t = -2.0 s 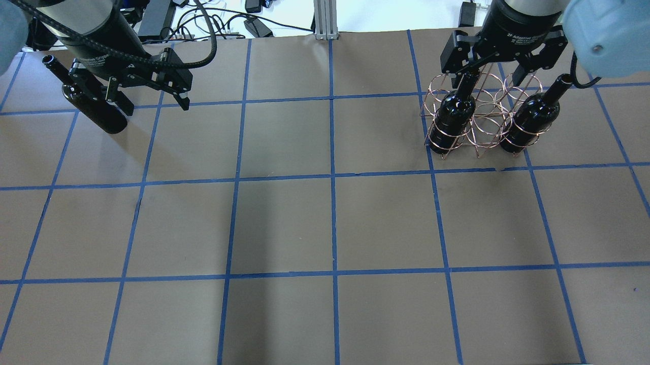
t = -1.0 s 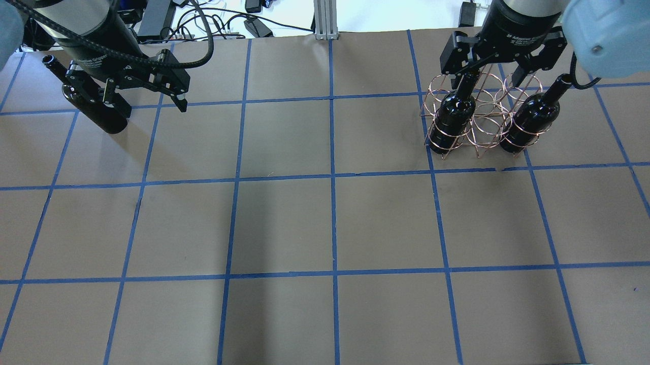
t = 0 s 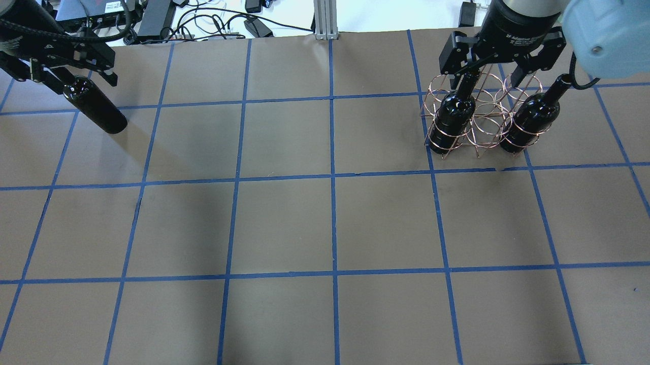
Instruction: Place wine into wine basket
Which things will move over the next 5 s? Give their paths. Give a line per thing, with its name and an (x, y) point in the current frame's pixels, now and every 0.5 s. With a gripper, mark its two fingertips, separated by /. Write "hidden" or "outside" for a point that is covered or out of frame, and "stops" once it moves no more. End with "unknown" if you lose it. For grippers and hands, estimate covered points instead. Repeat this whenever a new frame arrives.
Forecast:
robot's left gripper: (64, 90)/(114, 83) (7, 69)/(57, 67) (6, 62)/(51, 65) (20, 60)/(60, 62) (37, 67)/(75, 67) (43, 71)/(79, 71) (51, 71)/(78, 72) (54, 71)/(77, 71) (55, 71)/(74, 71) (58, 73)/(71, 73) (61, 62)/(74, 62)

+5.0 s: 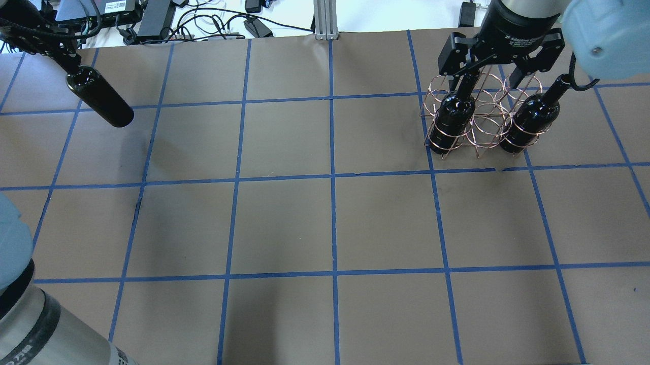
dark wine bottle: (95, 92) (150, 88) (213, 111) (244, 132) (264, 148) (268, 152) (272, 159) (275, 163) stops
robot's left gripper: (64, 60)/(78, 60) (120, 53)/(135, 52) (189, 81)/(203, 79) (229, 110)/(245, 107) (247, 120)/(262, 118) (250, 125)/(265, 123) (254, 132)/(269, 129) (256, 135)/(270, 133) (245, 138)/(278, 134) (231, 117)/(277, 110) (162, 76)/(210, 68)
robot's right gripper: (453, 86)/(509, 84) (453, 86)/(509, 85) (453, 86)/(508, 85) (453, 86)/(508, 85) (453, 87)/(508, 85) (452, 87)/(508, 86) (452, 87)/(508, 86) (452, 87)/(508, 86) (452, 87)/(508, 85) (451, 85)/(507, 83) (417, 82)/(471, 84)

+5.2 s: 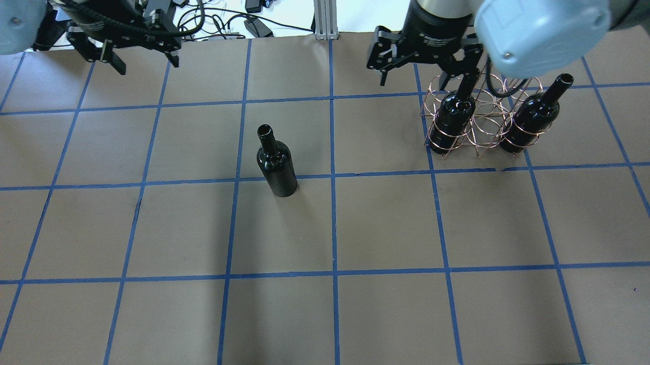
dark wine bottle: (275, 163) (275, 163) (275, 163) (275, 163) (275, 163) (275, 163) (276, 161) (297, 154) (351, 146) (430, 134) (472, 115)
robot's left gripper: (128, 71)/(177, 64) (87, 73)/(137, 67) (96, 83)/(146, 78) (111, 82)/(160, 77) (112, 82)/(161, 77) (113, 84)/(161, 80) (113, 85)/(162, 80) (113, 85)/(162, 80) (114, 85)/(162, 81) (114, 86)/(162, 82) (114, 92)/(163, 89)
robot's right gripper: (387, 82)/(440, 86) (303, 99)/(352, 111) (259, 122)/(303, 136) (246, 123)/(291, 133) (252, 138)/(294, 144) (260, 143)/(285, 146) (263, 142)/(277, 144) (271, 137)/(286, 139) (336, 116)/(352, 118) (460, 96)/(479, 95) (539, 78)/(559, 77)

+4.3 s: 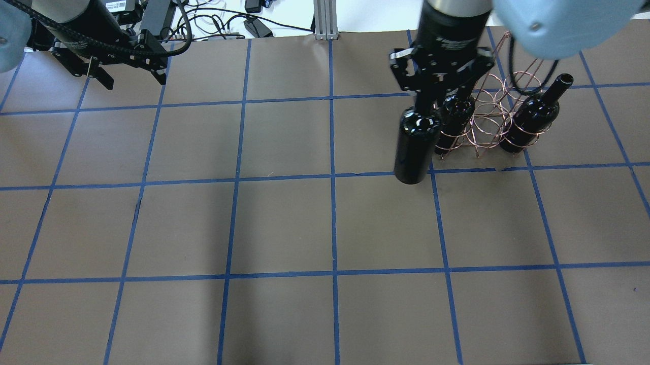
dark wine bottle: (416, 140) (459, 121) (501, 101) (518, 87) (512, 85) (508, 88) (500, 105) (497, 112) (495, 117) stops
robot's left gripper: (114, 86)/(162, 81) (115, 91)/(163, 87) (117, 93)/(165, 89) (118, 93)/(166, 90) (117, 93)/(165, 89) (119, 99)/(166, 96) (122, 103)/(169, 100) (123, 104)/(170, 100) (124, 104)/(171, 101) (132, 101)/(180, 98) (141, 94)/(193, 95)
robot's right gripper: (416, 103)/(435, 103) (530, 84)/(550, 83) (542, 63)/(561, 61) (533, 51)/(551, 49) (527, 49)/(544, 47) (524, 53)/(540, 51) (514, 71)/(529, 69) (515, 83)/(530, 81) (515, 75)/(558, 67) (507, 79)/(562, 69) (455, 95)/(513, 88)

